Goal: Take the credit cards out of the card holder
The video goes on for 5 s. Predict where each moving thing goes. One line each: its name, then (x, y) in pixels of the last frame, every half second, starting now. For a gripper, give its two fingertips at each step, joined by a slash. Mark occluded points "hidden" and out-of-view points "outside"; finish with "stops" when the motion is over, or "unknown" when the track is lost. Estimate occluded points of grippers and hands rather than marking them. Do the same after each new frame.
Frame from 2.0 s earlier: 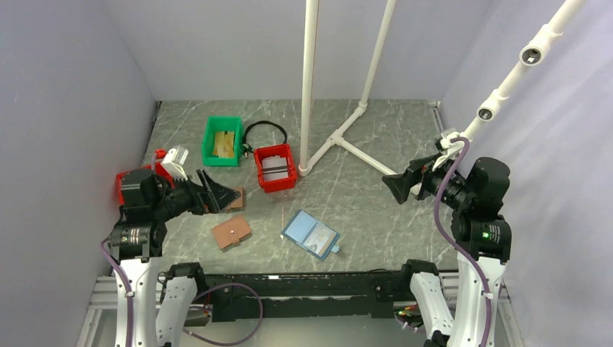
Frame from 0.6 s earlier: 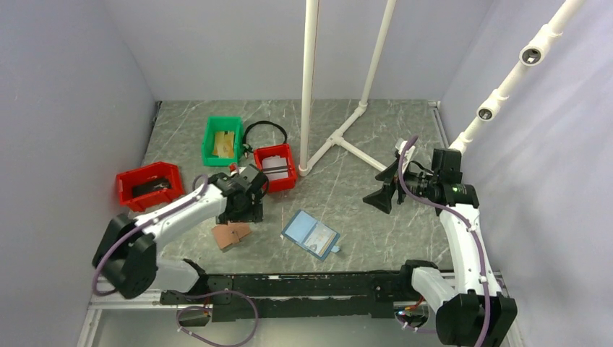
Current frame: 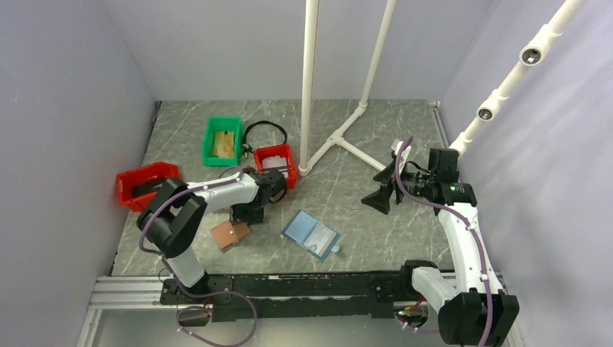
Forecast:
brown leather card holder: (231, 233) (247, 231) (265, 234) (273, 235) (279, 234) (300, 231) (308, 229) (310, 228) (311, 228) (311, 230) (312, 236)
blue card holder: (310, 235) (310, 235) (312, 235) (316, 232) (323, 227) (351, 212) stops
robot's left gripper: (233, 223)/(247, 223) (249, 222)/(249, 222) (280, 223)/(280, 223) (285, 223)/(285, 223) (291, 224)/(291, 224) (314, 222)/(314, 222) (316, 221)/(324, 219) (288, 219)/(307, 223) (287, 210)/(301, 219) (301, 222)/(301, 222) (300, 248)/(300, 248)
robot's right gripper: (362, 199)/(373, 178) (356, 206)/(365, 183) (350, 252)/(339, 225) (342, 251)/(336, 244) (357, 223)/(357, 223) (377, 198)/(378, 182) (351, 238)/(345, 212) (346, 245)/(339, 220) (346, 245)/(339, 221) (346, 245)/(339, 222) (329, 248)/(324, 231)

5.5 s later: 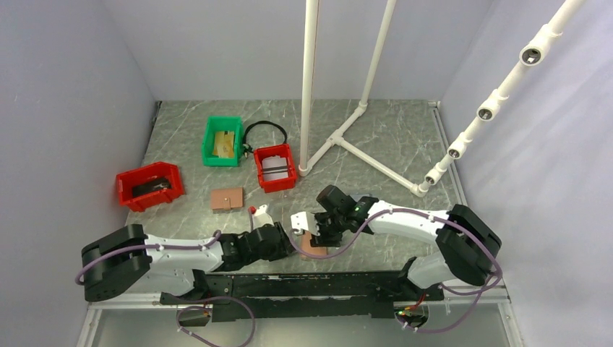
brown leather card holder: (313, 243) (312, 244) (308, 244) (304, 244) (304, 245) (305, 245) (306, 245) (306, 245) (300, 245) (300, 245) (304, 242)
robot's left gripper: (290, 248)/(296, 246) (300, 242)/(307, 239) (303, 241)/(303, 241) (293, 243)/(293, 243) (276, 245)/(287, 242) (287, 242)/(304, 243) (294, 237)/(316, 239) (295, 236)/(319, 239) (293, 238)/(308, 240) (299, 235)/(299, 235) (296, 230)/(296, 230)
robot's right gripper: (320, 245)/(318, 231) (318, 247)/(316, 236) (316, 241)/(316, 241) (322, 243)/(322, 242) (331, 251)/(328, 240) (327, 236)/(327, 234) (332, 221)/(332, 219) (334, 218)/(334, 216) (334, 219)/(334, 216) (325, 230)/(325, 228) (315, 236)/(315, 236)

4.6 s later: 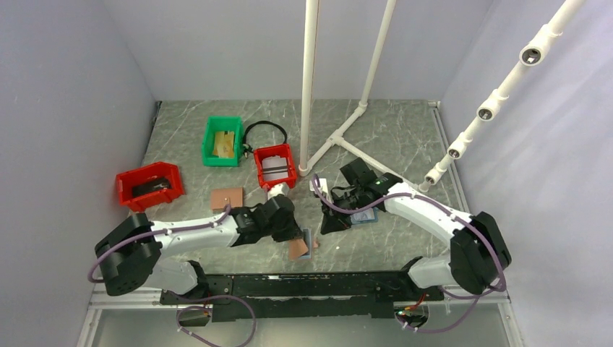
robot's left gripper: (301, 234)/(301, 234) (294, 230)/(294, 230) (263, 250)/(273, 245) (262, 242)/(271, 239) (276, 239)/(277, 238) (274, 244)/(282, 242) (284, 245)/(290, 243) (271, 249)/(282, 245) (285, 247)/(294, 243) (298, 240)/(306, 236) (306, 238)/(315, 233)
robot's right gripper: (322, 232)/(321, 231) (315, 239)/(315, 239) (311, 243)/(312, 241) (311, 244)/(312, 241) (312, 245)/(312, 242) (312, 246)/(313, 242) (312, 245)/(313, 242) (312, 244)/(313, 240) (312, 245)/(314, 241) (314, 241)/(316, 237) (316, 234)/(319, 227)

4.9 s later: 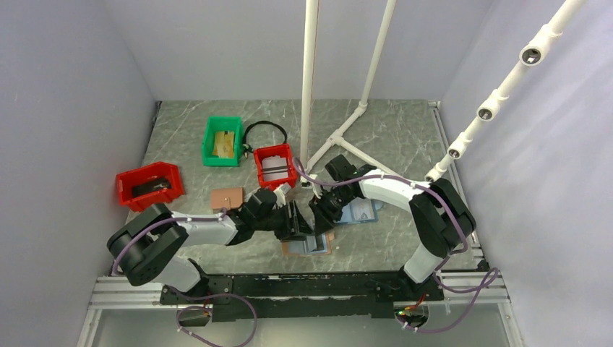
robot's left gripper: (306, 237)/(314, 233) (304, 232)/(312, 228) (300, 234)/(306, 232) (300, 239)/(305, 236) (302, 238)/(307, 235) (305, 236)/(305, 236) (300, 238)/(300, 238) (303, 239)/(303, 238) (305, 242)/(306, 241) (301, 241)/(304, 240) (305, 240)/(308, 238)

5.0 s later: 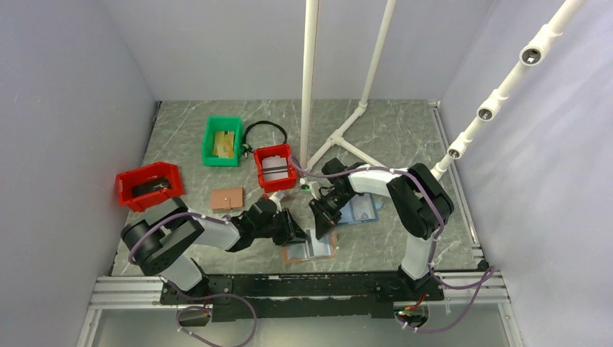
robot's left gripper: (305, 240)/(308, 238) (310, 239)/(310, 239) (295, 238)/(295, 238) (303, 240)/(305, 239) (308, 240)/(312, 239) (310, 239)/(313, 237) (309, 239)/(312, 237) (308, 239)/(312, 237) (305, 239)/(314, 235) (304, 241)/(317, 237) (302, 242)/(318, 242)
robot's right gripper: (317, 238)/(317, 237) (315, 241)/(316, 241) (318, 234)/(320, 232) (320, 233)/(323, 230) (323, 233)/(326, 230) (323, 233)/(326, 231) (327, 227)/(331, 223) (325, 230)/(328, 227) (323, 230)/(325, 228) (322, 232)/(323, 231) (319, 233)/(320, 233)

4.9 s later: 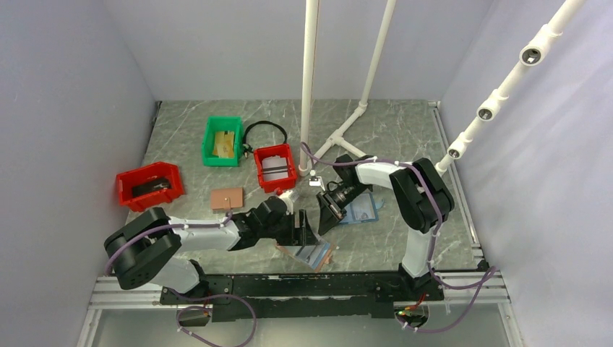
brown leather card holder: (306, 249) (305, 251) (303, 252) (306, 251) (307, 242) (312, 227) (318, 221) (322, 217) (323, 211) (324, 207) (326, 205)
robot's left gripper: (301, 242)/(317, 242) (303, 244)/(320, 246) (303, 241)/(310, 242) (298, 240)/(298, 240) (295, 234)/(295, 234) (305, 218)/(305, 218) (313, 216)/(313, 216) (319, 211)/(319, 211) (317, 205)/(317, 205) (320, 199)/(320, 199) (320, 199)/(320, 199)
robot's right gripper: (319, 233)/(320, 233) (318, 235)/(320, 234) (318, 234)/(319, 234) (315, 230)/(315, 226) (311, 240)/(312, 237) (317, 229)/(317, 226) (324, 220)/(323, 218) (327, 216)/(327, 213) (326, 213)/(325, 210) (327, 214)/(327, 212) (329, 208)/(329, 207)

